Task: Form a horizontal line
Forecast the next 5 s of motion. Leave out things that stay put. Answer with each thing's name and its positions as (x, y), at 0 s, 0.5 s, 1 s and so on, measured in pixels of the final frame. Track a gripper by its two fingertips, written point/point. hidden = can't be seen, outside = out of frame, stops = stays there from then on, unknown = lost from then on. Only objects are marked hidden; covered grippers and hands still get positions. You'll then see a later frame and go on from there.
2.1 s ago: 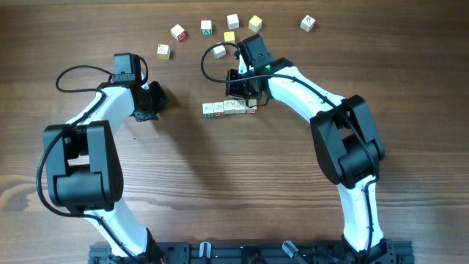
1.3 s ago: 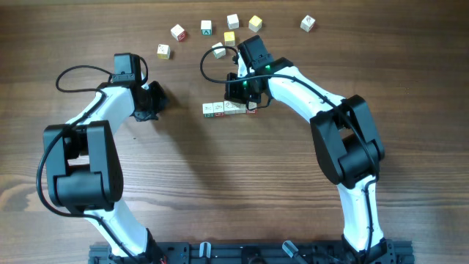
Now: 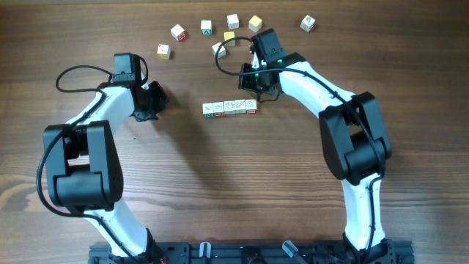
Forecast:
robot's left gripper: (163, 105)/(163, 105) (163, 105)/(163, 105) (163, 105)/(163, 105) (163, 105)/(163, 105) (163, 105)/(163, 105) (167, 91)/(167, 91) (185, 68)/(185, 68) (222, 58)/(223, 55) (219, 74)/(219, 74) (193, 75)/(193, 75) (129, 102)/(129, 102)
robot's right gripper: (244, 84)/(245, 84) (271, 93)/(271, 93) (260, 106)/(261, 106) (256, 108)/(256, 108) (257, 109)/(257, 109) (270, 101)/(270, 101) (275, 97)/(276, 97) (275, 97)/(277, 98) (287, 96)/(287, 96) (280, 87)/(280, 87) (245, 60)/(245, 60)

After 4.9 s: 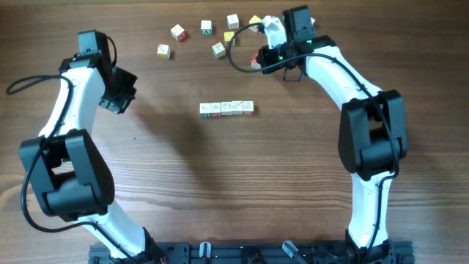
robot's right gripper: (254, 59)/(254, 59) (221, 76)/(221, 76) (224, 83)/(224, 83) (225, 88)/(225, 88) (228, 93)/(228, 93) (230, 96)/(230, 95) (230, 98)/(230, 98) (230, 99)/(230, 98) (230, 99)/(230, 99) (225, 96)/(225, 96) (223, 98)/(223, 98)

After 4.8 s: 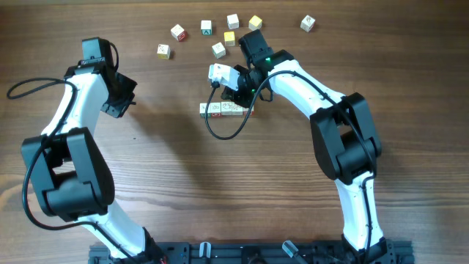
robot's right gripper: (223, 98)/(223, 97) (223, 98)/(223, 98) (222, 96)/(222, 96) (221, 94)/(221, 94) (222, 92)/(222, 92) (223, 98)/(223, 98) (223, 99)/(223, 99) (223, 100)/(223, 100) (223, 100)/(223, 100) (222, 93)/(222, 93) (234, 85)/(234, 84)

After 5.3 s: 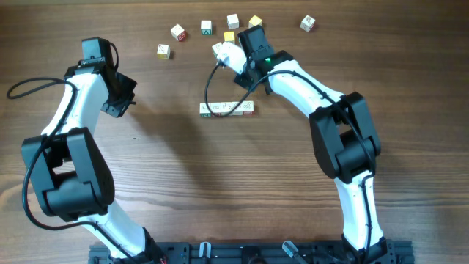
robot's left gripper: (127, 102)/(127, 102) (132, 105)/(132, 105) (156, 111)/(157, 111) (157, 109)/(157, 109) (155, 108)/(155, 108) (136, 89)/(136, 89) (116, 135)/(129, 128) (101, 168)/(140, 147) stops
robot's right gripper: (242, 70)/(242, 70) (288, 93)/(288, 93) (256, 114)/(256, 114) (253, 112)/(253, 112) (262, 111)/(262, 111) (301, 66)/(301, 66) (336, 83)/(350, 85) (357, 104)/(388, 111) (358, 128)/(408, 143) (364, 127)/(414, 143) (353, 113)/(398, 115)

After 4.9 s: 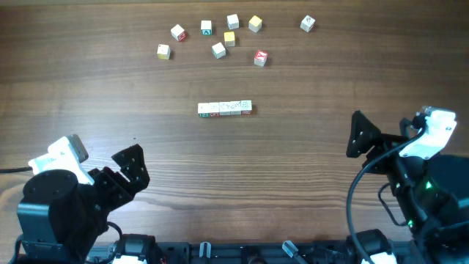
robot's left gripper: (101, 168)/(140, 147) (101, 168)/(140, 147) (101, 168)/(140, 147) (101, 168)/(140, 147) (101, 168)/(140, 147) (101, 168)/(140, 147) (101, 168)/(140, 147) (92, 161)/(131, 139) (119, 154)/(155, 147) (135, 148)/(170, 146) (136, 137)/(172, 140)
robot's right gripper: (354, 113)/(399, 118) (362, 129)/(413, 115) (348, 137)/(396, 122) (337, 133)/(378, 124) (333, 136)/(371, 132) stops

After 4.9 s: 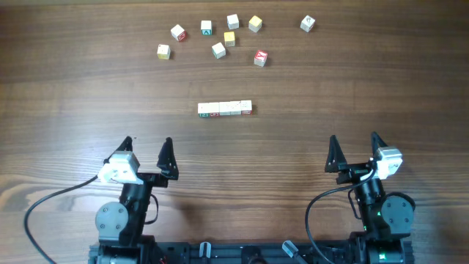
robot's left gripper: (131, 137)/(169, 138) (139, 139)/(176, 143) (147, 138)/(184, 146) stops

